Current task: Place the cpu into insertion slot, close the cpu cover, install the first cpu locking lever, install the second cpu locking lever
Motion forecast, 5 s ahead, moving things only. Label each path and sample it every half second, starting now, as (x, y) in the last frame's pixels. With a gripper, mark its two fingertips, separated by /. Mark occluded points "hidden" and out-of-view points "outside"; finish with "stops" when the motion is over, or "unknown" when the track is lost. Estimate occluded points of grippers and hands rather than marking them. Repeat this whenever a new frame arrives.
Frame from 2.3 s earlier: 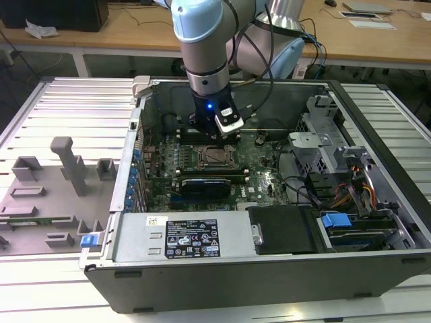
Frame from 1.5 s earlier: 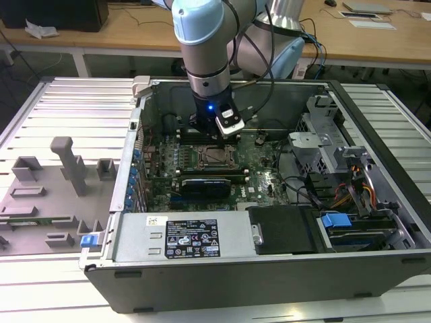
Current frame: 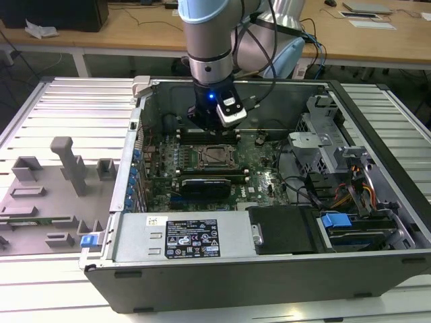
gripper: (220, 141)/(220, 141) (216, 142)/(216, 142) (216, 145)/(216, 145) (217, 150)/(217, 150) (216, 154)/(216, 154) (217, 152)/(216, 151) (217, 148)/(217, 148) stops

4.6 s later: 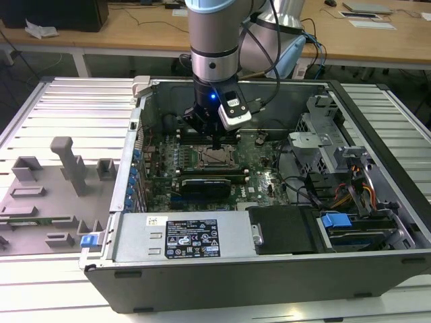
metal cpu locking lever: (201, 143) (201, 143) (201, 145) (200, 148) (200, 151) (200, 153) stops
gripper: (217, 147)/(217, 147) (217, 146)/(217, 146) (217, 149)/(217, 149) (218, 155)/(217, 155) (212, 160)/(212, 160) (209, 163)/(209, 163) (208, 163)/(208, 163) (205, 164)/(205, 164) (203, 167)/(203, 167) (203, 166)/(202, 166) (202, 163)/(202, 163)

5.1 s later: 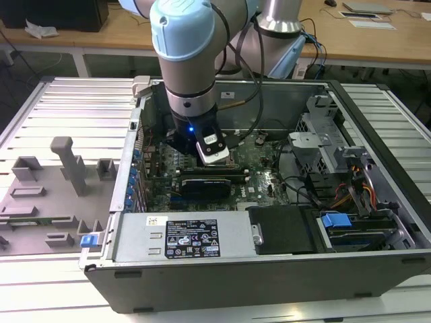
gripper: (202, 163)/(202, 163) (201, 165)/(201, 165) (200, 165)/(199, 165) (199, 166)/(198, 166) (199, 166)/(198, 166) (198, 166)/(198, 166) (198, 165)/(198, 165) (199, 157)/(198, 157) (199, 153)/(199, 153) (205, 154)/(205, 154) (218, 154)/(217, 154)

